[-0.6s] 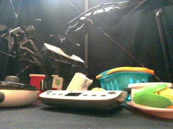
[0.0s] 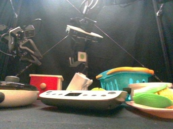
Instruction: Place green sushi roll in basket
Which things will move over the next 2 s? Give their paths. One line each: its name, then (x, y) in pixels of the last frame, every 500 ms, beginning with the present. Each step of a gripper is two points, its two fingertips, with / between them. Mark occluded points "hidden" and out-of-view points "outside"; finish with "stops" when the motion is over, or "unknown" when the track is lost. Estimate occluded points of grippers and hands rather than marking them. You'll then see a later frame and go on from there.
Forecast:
green sushi roll: (78, 59) (105, 54) (116, 71) hidden hidden
right gripper: (74, 60)/(82, 60) (101, 55)/(109, 55) (112, 72)/(119, 72) (113, 82)/(121, 83) (113, 86)/(121, 87)

